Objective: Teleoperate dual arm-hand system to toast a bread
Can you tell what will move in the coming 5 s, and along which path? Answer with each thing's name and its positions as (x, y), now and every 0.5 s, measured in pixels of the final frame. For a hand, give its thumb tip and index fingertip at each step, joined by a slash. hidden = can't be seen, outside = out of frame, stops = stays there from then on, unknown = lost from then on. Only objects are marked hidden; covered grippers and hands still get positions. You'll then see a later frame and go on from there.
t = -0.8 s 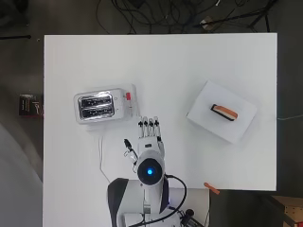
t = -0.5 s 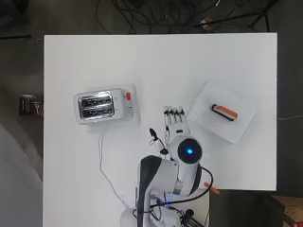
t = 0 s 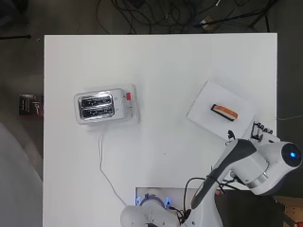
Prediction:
slice of bread with orange-brown crust: (226, 112) (226, 112) (219, 108) (212, 103) (189, 100) (130, 101) (106, 99) (93, 101) (90, 100) (92, 101) (95, 102)
five-fingered robot hand: (230, 131)/(254, 122) (207, 118)/(229, 101) (207, 114)/(223, 99) (208, 109)/(218, 97) (191, 107)/(196, 94) (129, 104)/(126, 93) (106, 102)/(102, 92) (94, 104)/(90, 94) (92, 105)/(87, 94) (90, 106)/(87, 94) (101, 95)/(107, 74)

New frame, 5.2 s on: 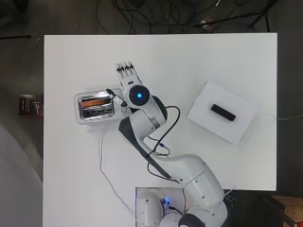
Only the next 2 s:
five-fingered robot hand: (107, 89)/(117, 64) (129, 94)/(142, 74) (125, 90)/(136, 73) (129, 92)/(136, 76) (131, 94)/(136, 78)

